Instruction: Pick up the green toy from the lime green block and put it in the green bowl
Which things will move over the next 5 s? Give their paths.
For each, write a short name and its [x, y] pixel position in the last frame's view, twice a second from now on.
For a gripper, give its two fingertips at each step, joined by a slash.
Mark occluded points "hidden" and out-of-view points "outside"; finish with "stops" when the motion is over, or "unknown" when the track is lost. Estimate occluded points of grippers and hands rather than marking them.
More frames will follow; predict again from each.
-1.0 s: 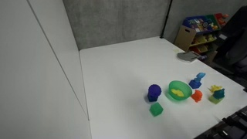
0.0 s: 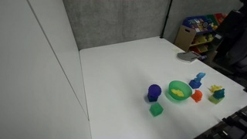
dark green toy: [219, 94] [219, 94] [219, 94] [219, 94] [219, 94] [219, 94] [219, 94] [219, 94] [219, 94] [217, 94] [208, 90]
gripper: [231, 38]/[215, 45] [232, 45]/[216, 48] [233, 57]/[218, 58] [231, 71]/[216, 71] [231, 80]/[217, 80] [232, 83]/[217, 84] [233, 85]/[218, 86] [232, 89]/[218, 90] [227, 92]/[215, 93] [221, 94]/[215, 95] [212, 89]/[207, 90]

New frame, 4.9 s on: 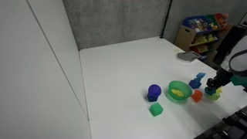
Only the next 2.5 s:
dark green toy: [210, 90] [196, 84] [185, 82] [181, 90] stops
gripper: [214, 90]/[209, 91] [199, 84]/[194, 85] [189, 80]/[183, 81] [192, 73]/[181, 74] [205, 61]/[194, 62] [230, 45]/[219, 47]

